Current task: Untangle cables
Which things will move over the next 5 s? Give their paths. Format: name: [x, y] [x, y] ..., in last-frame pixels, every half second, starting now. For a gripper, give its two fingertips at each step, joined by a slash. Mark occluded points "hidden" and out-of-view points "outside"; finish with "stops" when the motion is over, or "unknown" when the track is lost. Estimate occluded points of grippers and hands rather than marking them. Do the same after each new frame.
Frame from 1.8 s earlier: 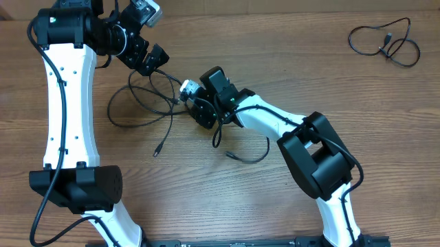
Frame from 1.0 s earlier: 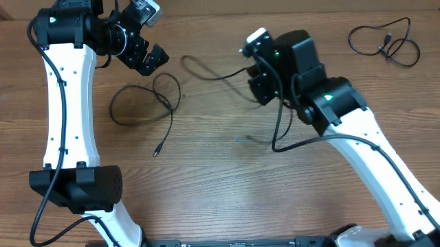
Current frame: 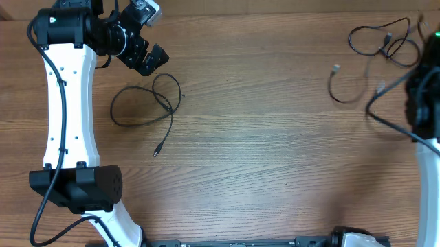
long black cable: [392, 71] [400, 102] [401, 108] [401, 108] [401, 108] [401, 108] [401, 108] [402, 108] [404, 108] [404, 106] [405, 102]
robot's right gripper: outside outside [415, 87]/outside [387, 125]/[421, 151] [363, 142]/[389, 167] [357, 156]/[382, 182] [363, 148]/[388, 172] [370, 141]/[394, 165] [374, 137]/[401, 159] [372, 135]/[398, 157] [378, 121]/[405, 141]

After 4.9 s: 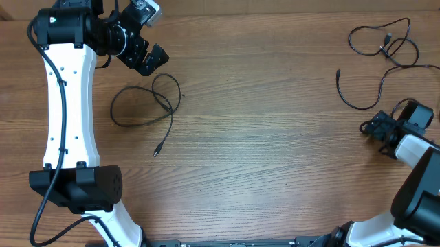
long black cable: [404, 103] [406, 98] stops
robot's left gripper: [140, 37]/[167, 59] [140, 37]/[167, 59] [140, 37]/[167, 59] [140, 37]/[167, 59] [140, 37]/[167, 59] [140, 37]/[167, 59] [140, 37]/[167, 59] [140, 33]/[167, 56] [141, 42]/[169, 59] [122, 93]/[155, 91] [129, 125]/[159, 117]
robot's right gripper: [376, 124]/[403, 144] [385, 109]/[412, 128] [391, 97]/[417, 115] [378, 89]/[405, 105] [350, 66]/[383, 74] [261, 99]/[288, 92] [253, 100]/[279, 92] [253, 95]/[279, 87] stops

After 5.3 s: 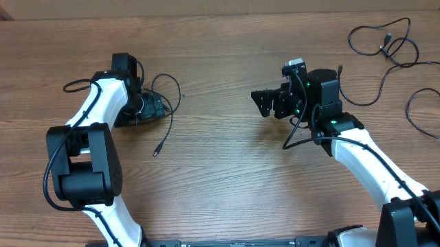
short black USB cable: [150, 108] [150, 108] [150, 108] [150, 108] [150, 108] [155, 110] [162, 107] [168, 104] [186, 101] [208, 99] [210, 97]
robot's left gripper: [129, 122]/[158, 114] [115, 130]/[143, 116] [110, 138]/[137, 121] [117, 134]/[135, 121] [123, 131]/[137, 121] [134, 127]/[135, 127] [137, 96]/[137, 96] [152, 71]/[152, 71] [204, 69]/[204, 69] [217, 82]/[217, 82] [221, 80]/[221, 80]
robot's right gripper: [254, 94]/[280, 86] [254, 94]/[280, 87] [253, 94]/[280, 87] [253, 94]/[280, 86] [253, 94]/[280, 86] [253, 94]/[280, 86] [253, 93]/[280, 85] [236, 94]/[252, 71] [218, 113]/[229, 86] [223, 101]/[228, 90] [227, 94]/[227, 94]

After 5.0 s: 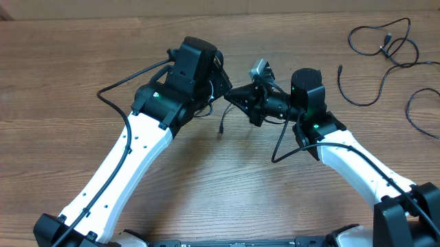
short black USB cable: [210, 97] [225, 95] [293, 98] [362, 117] [404, 136] [410, 143] stops
robot's left gripper: [221, 80]/[221, 80] [198, 100]/[229, 79] [185, 104]/[216, 83] [184, 104]/[216, 83] [184, 104]/[216, 83] [184, 104]/[216, 83] [184, 104]/[216, 83] [184, 104]/[216, 83] [184, 104]/[216, 83] [180, 112]/[212, 92] [181, 66]/[222, 69]
robot's right gripper: [227, 94]/[227, 94] [247, 82]/[247, 82] [324, 75]/[324, 75] [413, 94]/[413, 94] outside outside [413, 83]/[430, 100] [330, 85]/[360, 92] stops

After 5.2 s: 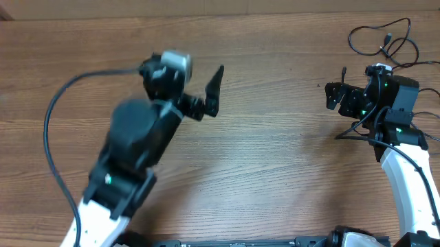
robot's left gripper: [177, 51]/[222, 67] [139, 109]/[183, 128] [134, 132]/[173, 143] [134, 142]/[170, 148] stops
robot's right gripper: [328, 87]/[358, 94] [328, 87]/[358, 94] [328, 87]/[358, 94] [328, 87]/[358, 94] [328, 87]/[358, 94] [328, 87]/[358, 94] [327, 88]/[358, 95] [327, 109]/[359, 113] [320, 133]/[353, 133] [317, 139]/[352, 136] [305, 142]/[340, 135]

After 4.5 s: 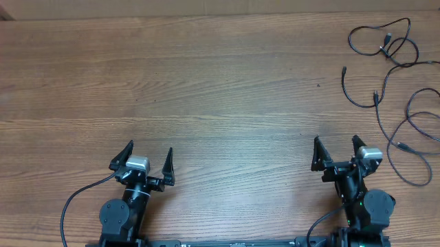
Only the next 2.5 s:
robot's right gripper: [317, 139]/[352, 136] [305, 142]/[340, 135] [298, 145]/[332, 135] stops

